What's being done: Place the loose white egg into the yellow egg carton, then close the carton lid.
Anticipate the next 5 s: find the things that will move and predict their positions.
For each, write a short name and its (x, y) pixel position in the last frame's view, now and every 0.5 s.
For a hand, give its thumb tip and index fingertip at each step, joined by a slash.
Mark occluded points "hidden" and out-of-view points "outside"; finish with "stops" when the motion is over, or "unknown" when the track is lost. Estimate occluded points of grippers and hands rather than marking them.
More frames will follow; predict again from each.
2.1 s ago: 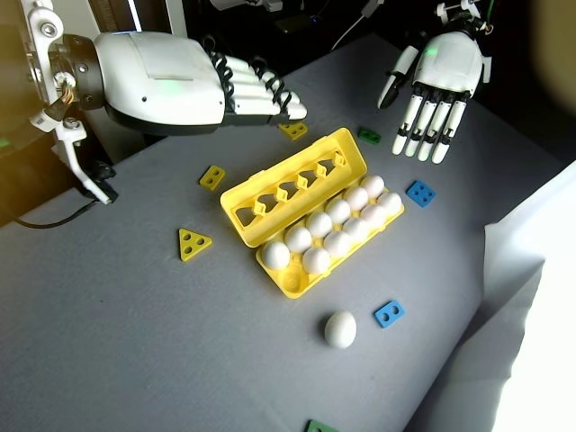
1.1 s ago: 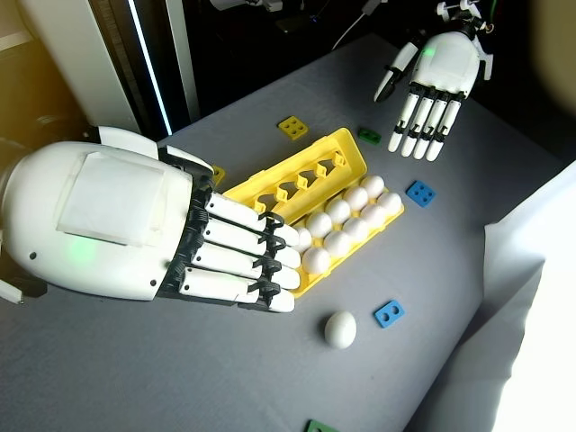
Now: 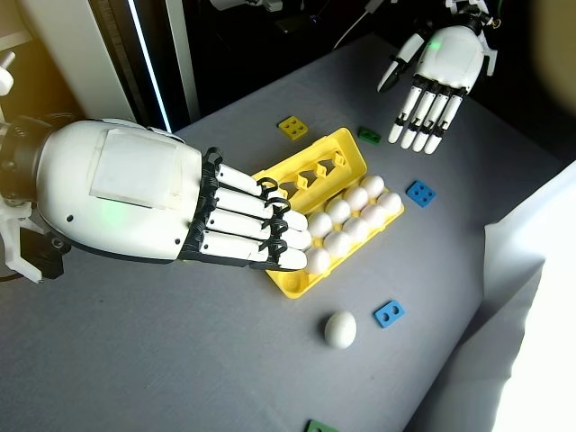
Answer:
left robot hand: (219, 183) (239, 223) (259, 264) (298, 297) (323, 317) (330, 320) (334, 323) (335, 326) (333, 327) stops
right robot hand: (379, 91)/(392, 141) (368, 85)/(375, 136) (356, 79)/(358, 131) (350, 75)/(350, 127) (356, 81)/(356, 132) stops

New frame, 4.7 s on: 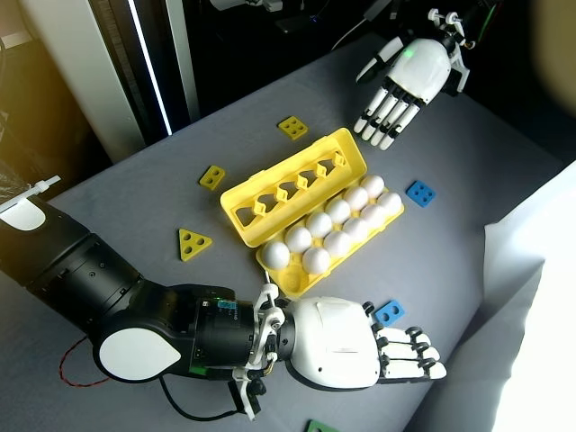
left robot hand: (329, 327) (329, 327) (329, 327) (329, 327) (328, 321) (326, 305) (324, 290) (317, 280) (303, 279) (290, 277) (285, 276)

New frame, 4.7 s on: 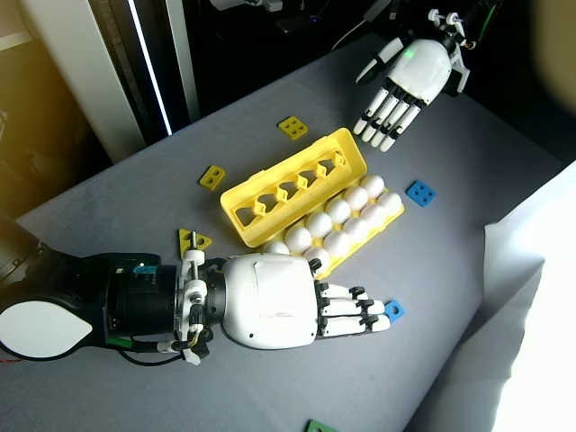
left robot hand: (284, 276) (285, 276) (286, 275) (286, 274) (286, 274) (284, 273) (279, 271) (247, 246) (190, 205) (156, 191) (137, 188)
right robot hand: (357, 84)/(356, 133) (357, 84)/(356, 133) (357, 84)/(356, 133) (356, 84)/(356, 133) (356, 84)/(356, 133) (356, 84)/(356, 133) (356, 83)/(355, 133) (353, 82)/(353, 133) (344, 84)/(343, 132) (334, 87)/(332, 134) (329, 87)/(324, 137)

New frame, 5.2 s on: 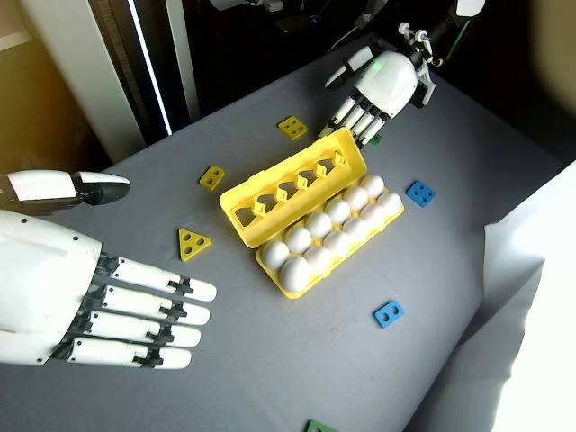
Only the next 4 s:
yellow egg carton: (311, 212) (321, 221) (330, 229) stops
left robot hand: (130, 187) (136, 175) (142, 163) (142, 161) (141, 160) (140, 157) (140, 156) (139, 157) (138, 160)
right robot hand: (327, 87)/(320, 139) (333, 91)/(332, 146) (339, 95)/(343, 154) (347, 87)/(354, 147) (356, 77)/(365, 137) (365, 36)/(372, 92) (366, 47)/(370, 101) (357, 55)/(358, 110) (356, 60)/(358, 114)

